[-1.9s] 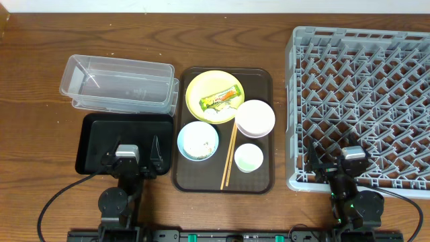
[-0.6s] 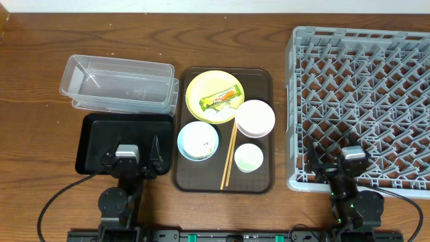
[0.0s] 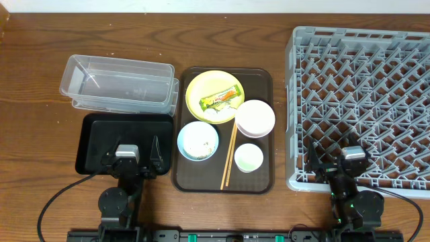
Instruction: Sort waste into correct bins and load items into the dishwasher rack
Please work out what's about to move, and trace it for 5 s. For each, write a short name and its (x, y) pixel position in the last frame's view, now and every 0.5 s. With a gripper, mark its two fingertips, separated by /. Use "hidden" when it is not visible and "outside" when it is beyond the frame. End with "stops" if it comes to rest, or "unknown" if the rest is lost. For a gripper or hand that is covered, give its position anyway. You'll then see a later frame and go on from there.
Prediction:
crumpled white napkin: (218, 110) (218, 110) (218, 110) (218, 110) (218, 110) (218, 110) (218, 109) (218, 109) (211, 98) (159, 73) hidden
robot's left gripper: (122, 137)/(156, 138) (122, 137)/(156, 138) (124, 140)/(156, 138) (129, 142)/(162, 139) (139, 102)/(170, 102) (185, 94)/(211, 100) (200, 108)/(220, 114) (207, 113)/(212, 114) (202, 95)/(203, 95) (138, 79)/(153, 79) (170, 86)/(190, 93)
robot's right gripper: (309, 140)/(346, 135) (314, 137)/(351, 135) (321, 131)/(360, 133) (318, 122)/(356, 124) stops

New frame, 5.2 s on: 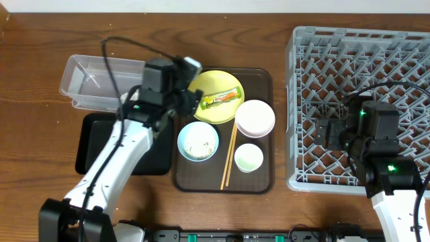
green and yellow snack wrapper: (220, 98) (220, 98) (220, 98) (218, 94) (205, 70) (143, 68) (150, 89) hidden (150, 89) stops
robot's left gripper: (183, 77)/(204, 91) (205, 89)/(219, 109) (207, 88)/(220, 108) (212, 98)/(215, 102) (206, 85)/(206, 86) (143, 75)/(149, 75) (128, 80)/(155, 72) (178, 105)/(206, 103) (212, 135)/(227, 137) (215, 142)/(224, 143) (217, 147)/(221, 148)

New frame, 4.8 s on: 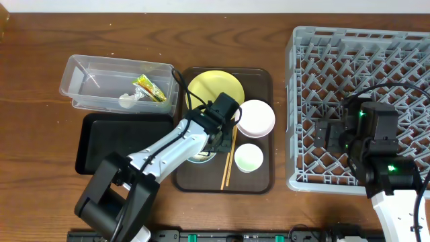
light blue bowl: (199, 143) (199, 143) (199, 144) (199, 144) (197, 143) (159, 131) (155, 133) (147, 128) stops
leftover rice: (200, 147) hidden hidden hidden hidden (159, 136) (149, 138) (139, 143) stops
robot's left gripper: (216, 144)/(221, 145) (218, 149)/(223, 149) (218, 149)/(222, 149) (218, 149)/(219, 149) (218, 145)/(219, 145) (179, 126)/(180, 126) (164, 124)/(164, 124) (145, 116)/(145, 116) (140, 112)/(140, 112) stops

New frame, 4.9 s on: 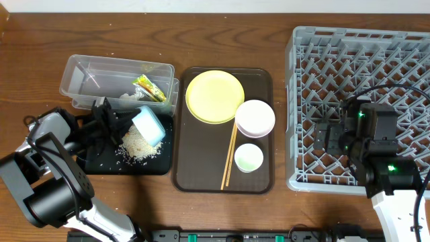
light blue bowl: (148, 126) (148, 126) (147, 124) (163, 130) (179, 136) (192, 140) (201, 141) stops
white cup: (249, 158) (249, 158) (249, 158) (249, 158) (249, 158) (249, 158) (249, 158) (248, 158) (248, 159) (248, 159) (242, 122)
robot's left gripper: (140, 112)/(139, 111) (140, 111)/(139, 111) (139, 111)/(139, 110) (140, 111)/(140, 111) (183, 127)/(183, 127) (210, 143)/(211, 143) (207, 143)/(220, 147) (209, 130)/(228, 137) (228, 137)/(246, 144) (238, 157)/(243, 158) (222, 124)/(222, 125)
robot's right gripper: (315, 126)/(352, 128) (315, 126)/(352, 128) (315, 126)/(352, 128) (315, 127)/(352, 129) (315, 127)/(352, 129) (315, 127)/(352, 129) (315, 127)/(352, 129) (315, 127)/(352, 129) (315, 127)/(352, 129) (315, 127)/(352, 129) (316, 117)/(354, 119)

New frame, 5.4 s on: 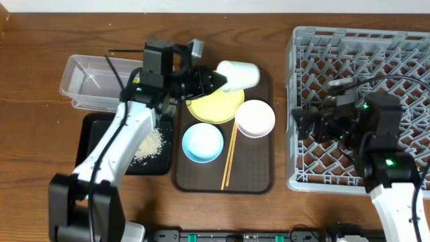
white cup: (238, 76) (260, 93) (265, 99) (265, 99) (267, 99) (312, 96) (363, 105) (387, 130) (377, 147) (371, 153) (370, 153)
robot's left gripper: (228, 79)/(228, 79) (252, 100)/(252, 100) (254, 103)/(254, 103) (254, 104)/(254, 104) (244, 106)/(251, 101) (198, 106)/(213, 104) (177, 105)/(195, 103) (177, 105)/(194, 104) (176, 106)/(195, 104) (175, 107)/(195, 106) (167, 119)/(187, 118)
robot's right gripper: (290, 112)/(320, 104) (262, 117)/(277, 94) (261, 118)/(267, 94) (262, 113)/(267, 93) (264, 111)/(272, 96) (299, 107)/(315, 102) (367, 105)/(390, 110) (382, 131)/(403, 141) (370, 139)/(392, 150) (364, 135)/(393, 150) (356, 94)/(383, 105)

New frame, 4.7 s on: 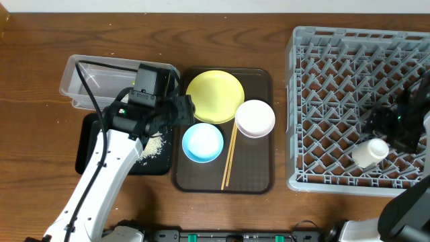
pale pink bowl: (255, 119) (255, 119) (255, 119) (255, 120) (254, 121) (274, 87) (302, 45) (353, 27) (352, 30) (339, 37) (329, 40)
robot's left gripper: (175, 110)/(194, 108) (162, 124)/(182, 122) stops
robot's right gripper: (363, 129)/(391, 144) (322, 82)/(347, 83) (255, 97)/(277, 86) (258, 114)/(269, 108) (268, 114)/(268, 114) (271, 105)/(271, 105) (338, 35)/(338, 35) (381, 25)/(381, 25) (370, 35)/(370, 35) (354, 40)/(354, 40) (337, 43)/(337, 43)

